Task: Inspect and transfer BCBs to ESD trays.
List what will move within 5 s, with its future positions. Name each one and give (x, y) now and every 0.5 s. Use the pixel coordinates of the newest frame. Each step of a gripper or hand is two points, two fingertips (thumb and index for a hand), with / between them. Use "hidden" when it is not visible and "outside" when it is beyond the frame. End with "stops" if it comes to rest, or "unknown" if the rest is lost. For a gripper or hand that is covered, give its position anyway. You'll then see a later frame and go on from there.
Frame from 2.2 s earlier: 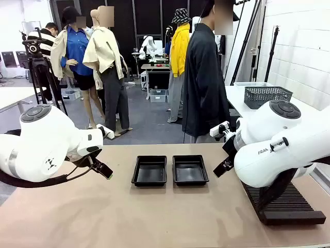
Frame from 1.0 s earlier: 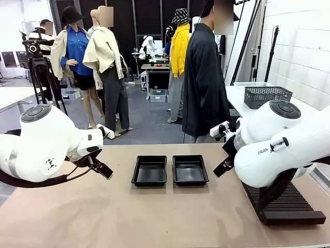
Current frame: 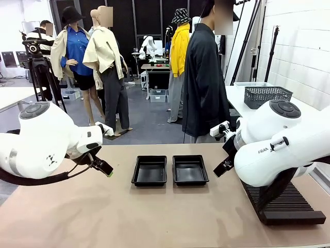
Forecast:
green circuit board: hidden hidden hidden hidden hidden hidden (268, 87) (263, 63) (262, 61) (265, 63) (269, 60)
hand on the left: outside outside outside outside outside outside outside (241, 66)/(244, 67) (258, 61)/(260, 63) (261, 60)/(263, 62) (264, 61)/(266, 62)
hand on the right: outside (219, 131)/(216, 134) (237, 108)/(235, 113) (260, 83)/(261, 88) (263, 92)/(265, 96) (266, 94)/(268, 97) (268, 85)/(268, 88) (261, 66)/(263, 68) (262, 63)/(265, 66) (265, 63)/(268, 65) (266, 63)/(268, 65)
robot's left gripper: (110, 175)/(94, 165) (103, 157)/(88, 155) (82, 145)/(70, 151) (46, 124)/(40, 142) (24, 127)/(29, 147) (22, 132)/(27, 151) stops
robot's right gripper: (233, 163)/(217, 174) (235, 151)/(220, 156) (252, 142)/(242, 136) (280, 131)/(284, 116) (293, 138)/(304, 122) stops

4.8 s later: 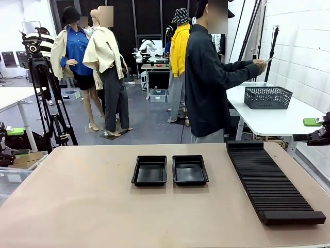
green circuit board: (268, 60) (270, 60) (272, 60) (270, 60) (268, 63) (269, 62) (270, 61) (256, 76) (212, 112) (238, 137) (261, 161)
hand on the left: (263, 61)/(266, 63) (265, 60)/(267, 62) (266, 60)/(268, 62) (263, 59)/(265, 60) (260, 62)/(262, 63) (261, 63)/(264, 64) (263, 63)/(266, 64) outside (237, 100)/(240, 100) (235, 99)/(238, 100) (233, 99)/(237, 101)
hand on the right: (265, 63)/(267, 65) (267, 63)/(270, 65) (269, 64)/(272, 65) (269, 63)/(273, 61) (269, 62)/(272, 60) (268, 63)/(272, 62) (268, 65)/(272, 65) (252, 82)/(253, 84) (206, 109)/(206, 114) (234, 131)/(235, 137) (258, 152)/(261, 158)
robot's left gripper: (24, 133)/(29, 152) (24, 133)/(29, 152) (24, 128)/(30, 148) (14, 115)/(24, 137) stops
robot's right gripper: (293, 138)/(303, 123) (293, 138)/(303, 123) (293, 137)/(303, 122) (296, 133)/(306, 116) stops

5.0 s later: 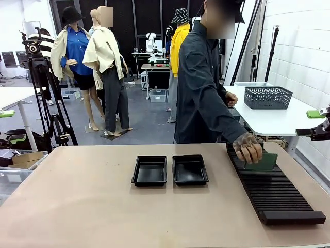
hand on the left: (233, 99)/(237, 101) (235, 101)/(238, 102) (235, 100)/(238, 102) (235, 97)/(239, 98) (236, 95)/(240, 96) (237, 92)/(240, 94) (237, 91)/(240, 93) outside outside outside outside
hand on the right: (258, 152)/(261, 158) (260, 158)/(263, 164) (259, 138)/(264, 135) (201, 139)/(198, 141) (192, 137)/(188, 141) (206, 138)/(203, 142) (225, 132)/(223, 136) (242, 117)/(242, 121) (259, 102)/(261, 105) (268, 89)/(269, 92) (272, 77)/(272, 81)
robot's right gripper: (296, 133)/(306, 116) (296, 133)/(306, 116) (296, 133)/(306, 116) (296, 133)/(306, 116) (293, 130)/(299, 114) (274, 132)/(275, 123) (270, 140)/(271, 140) (267, 142)/(269, 147) (266, 142)/(269, 151) (265, 149)/(269, 160) (266, 154)/(270, 167)

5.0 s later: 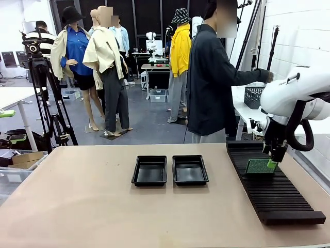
green circuit board: (262, 166) (262, 166) (262, 166) (262, 166) (262, 165) (261, 165) (262, 164) (263, 154) (263, 145) (261, 143) (253, 144)
green circuit board: (272, 78) (264, 66) (266, 69) (268, 71) (269, 69) (272, 69) (273, 68) hidden hidden hidden hidden
hand on the left: outside (257, 68)/(260, 69) (260, 69)/(263, 70) (263, 68)/(265, 70) (265, 66)/(267, 68) (263, 64)/(267, 66) (263, 65)/(267, 67) outside outside outside outside
hand on the right: (272, 77)/(272, 81) (266, 68)/(268, 70) (267, 70)/(270, 72) (268, 71)/(272, 73) (269, 71)/(273, 72) (271, 67)/(275, 69) (271, 67)/(274, 69) (270, 67)/(273, 69) (268, 66)/(272, 68) outside outside
robot's right gripper: (266, 154)/(270, 167) (264, 157)/(268, 170) (263, 157)/(266, 170) (263, 157)/(265, 168) (262, 161)/(263, 165) (262, 163)/(262, 164) (262, 161)/(262, 162) (263, 148)/(264, 149) (263, 144)/(263, 145) (261, 141)/(261, 142) (251, 141)/(251, 141)

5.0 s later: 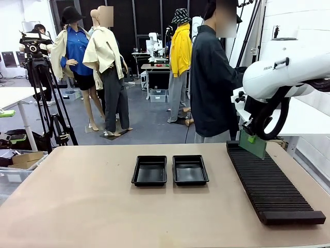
green circuit board: (253, 144) (235, 148) (207, 152) (183, 149) (173, 155) (163, 160) (153, 165) (148, 167) (148, 167) (148, 167) (150, 169)
robot's right gripper: (251, 141)/(251, 141) (234, 143)/(233, 143) (208, 147)/(208, 147) (185, 143)/(184, 143) (167, 141)/(166, 141) (160, 149)/(159, 149) (156, 160)/(156, 160) (152, 161)/(151, 160) (152, 161)/(151, 160) (152, 161)/(150, 159) (158, 160)/(147, 152)

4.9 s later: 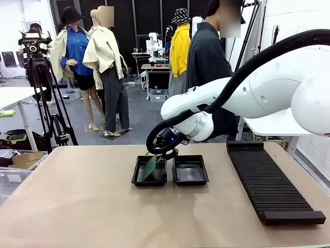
robot's left gripper: (15, 115)/(25, 137) (15, 115)/(25, 137) (15, 115)/(25, 137) (15, 115)/(25, 137) (15, 115)/(25, 137) (15, 115)/(25, 137) (15, 115)/(25, 137) (15, 115)/(25, 137) (40, 117)/(45, 137) (82, 130)/(78, 146) (114, 141)/(102, 152)
robot's right gripper: (156, 160)/(147, 154) (166, 158)/(148, 148) (167, 159)/(148, 150) (167, 159)/(148, 150) (166, 159)/(148, 149) (178, 145)/(161, 133) (204, 138)/(191, 121) (229, 139)/(221, 119) (243, 143)/(238, 122) (253, 148)/(249, 127) (259, 147)/(258, 127)

